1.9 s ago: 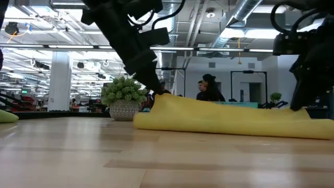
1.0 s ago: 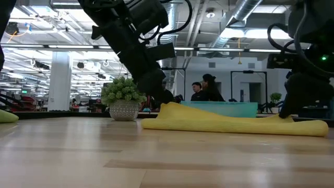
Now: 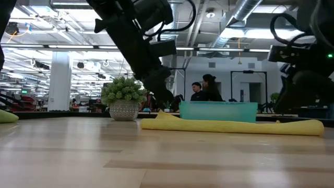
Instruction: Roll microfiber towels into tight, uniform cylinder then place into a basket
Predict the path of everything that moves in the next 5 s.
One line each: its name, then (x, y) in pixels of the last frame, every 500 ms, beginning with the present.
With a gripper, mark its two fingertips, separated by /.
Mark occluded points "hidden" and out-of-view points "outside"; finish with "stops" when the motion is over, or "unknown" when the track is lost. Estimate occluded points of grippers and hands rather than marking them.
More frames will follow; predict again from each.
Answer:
robot's left gripper: (162, 95)/(166, 99) (160, 119)/(162, 123) (164, 107)/(166, 109) (165, 123)/(166, 125) (165, 122)/(166, 125) (168, 117)/(169, 120) (169, 108)/(170, 110) (152, 123)/(152, 125) (157, 103)/(158, 106) (151, 121)/(150, 123) (144, 106)/(144, 109)
robot's right gripper: (276, 113)/(274, 110) (267, 126)/(267, 126) (268, 122)/(268, 122) (287, 125)/(288, 125) (284, 115)/(284, 115) (286, 123)/(286, 122) (275, 116)/(275, 116) (283, 131)/(283, 131) (274, 115)/(274, 115) (291, 129)/(291, 129) (292, 114)/(290, 114)

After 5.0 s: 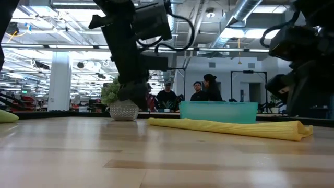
yellow microfiber towel: (226, 127) (227, 128) (230, 128) (231, 128) (235, 130) (231, 130) (235, 131) (244, 134) (246, 135) (246, 135) (240, 134)
robot's left gripper: (144, 106)/(144, 109) (168, 107)/(168, 109) (163, 115)/(162, 118) (153, 107)/(153, 110) (176, 117)/(176, 119) (166, 114)/(166, 116) (162, 117)/(162, 119) (155, 115)/(156, 118) (169, 112)/(170, 114) (164, 104)/(166, 106) (180, 119)/(181, 122)
robot's right gripper: (292, 114)/(290, 114) (299, 133)/(298, 133) (304, 130)/(303, 130) (290, 119)/(289, 119) (264, 144)/(262, 144) (245, 133)/(244, 133) (254, 120)/(252, 120) (292, 141)/(287, 141) (270, 119)/(265, 119) (232, 114)/(224, 114) (277, 115)/(254, 112)

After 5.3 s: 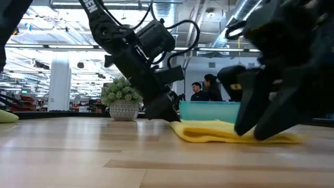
yellow microfiber towel: (232, 131) (226, 130) (220, 129) (226, 128) (239, 127) (238, 131) (237, 132) (233, 129) (229, 127) stops
robot's left gripper: (176, 122)/(177, 124) (179, 98)/(180, 101) (198, 112)/(197, 115) (207, 131)/(205, 135) (206, 122)/(201, 127) (209, 118)/(205, 123) (220, 103)/(214, 110) (225, 105)/(209, 117) (200, 120)/(185, 136) (197, 126)/(189, 140) (198, 123)/(196, 130)
robot's right gripper: (256, 135)/(236, 130) (235, 125)/(219, 118) (228, 140)/(222, 136) (228, 133)/(227, 133) (238, 115)/(237, 116) (265, 118)/(245, 120) (260, 149)/(235, 142) (238, 141)/(237, 141) (230, 138)/(229, 139) (224, 134)/(223, 135) (226, 134)/(224, 135)

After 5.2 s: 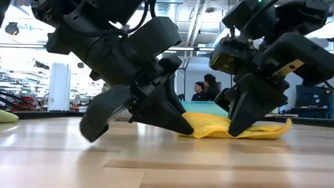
yellow microfiber towel: (231, 127) (228, 124) (228, 122) (237, 124) (247, 127) (254, 129) (252, 131) (250, 132) (248, 132) (240, 129) (233, 131)
robot's left gripper: (193, 130)/(192, 131) (185, 113)/(185, 113) (192, 108)/(187, 113) (190, 104)/(180, 110) (193, 122)/(186, 129) (192, 131)/(185, 139) (192, 131)/(186, 138) (171, 119)/(165, 126) (186, 126)/(183, 132) (179, 129)/(178, 136) (185, 116)/(183, 122)
robot's right gripper: (234, 135)/(230, 136) (259, 127)/(241, 130) (278, 132)/(261, 129) (281, 128)/(280, 127) (288, 111)/(287, 111) (306, 114)/(304, 114) (316, 126)/(304, 124) outside/(312, 127) (307, 131)/(289, 126) outside/(325, 130) (283, 130)/(272, 128)

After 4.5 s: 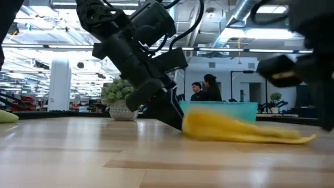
yellow microfiber towel: (240, 129) (233, 131) (226, 130) (218, 131) (216, 133) (217, 133) (217, 133) (218, 134) (221, 134) (215, 138) (213, 139)
robot's left gripper: (179, 129)/(178, 136) (185, 116)/(183, 122) (184, 125)/(182, 132) (177, 126)/(174, 133) (182, 108)/(176, 118) (181, 114)/(176, 124) (177, 108)/(179, 116) (163, 92)/(163, 94) (179, 107)/(168, 107) (157, 136)/(146, 139) (171, 129)/(164, 132)
robot's right gripper: outside/(325, 130) (283, 130)/(272, 128) (246, 129)/(240, 126) (235, 120)/(234, 117) (223, 121)/(223, 119) (228, 102)/(225, 100) (216, 115)/(212, 112) (213, 121)/(213, 119) (213, 102)/(209, 101) (210, 112)/(209, 113) (247, 84)/(231, 90)

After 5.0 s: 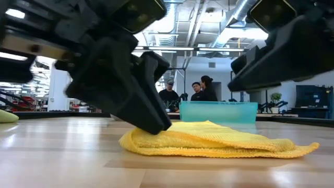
yellow microfiber towel: (213, 139) (213, 139) (210, 133) (210, 133) (210, 132) (208, 129) (202, 128) (202, 127) (200, 126) (199, 127) (194, 124)
robot's left gripper: (170, 129)/(163, 132) (180, 116)/(180, 119) (162, 115)/(165, 118) (172, 112)/(174, 115) (189, 102)/(188, 107) (175, 99)/(157, 129) (165, 117)/(162, 138) (161, 122)/(161, 130) (157, 120)/(157, 120) (157, 120)/(157, 120) (151, 118)/(151, 118)
robot's right gripper: (244, 82)/(230, 88) (279, 150)/(231, 138) (246, 141)/(231, 131) (211, 148)/(202, 139) (215, 143)/(214, 143) (203, 133)/(203, 133) (193, 125)/(193, 126) (196, 125)/(195, 126) (219, 120)/(204, 120) (229, 122)/(213, 113) (229, 132)/(217, 121)

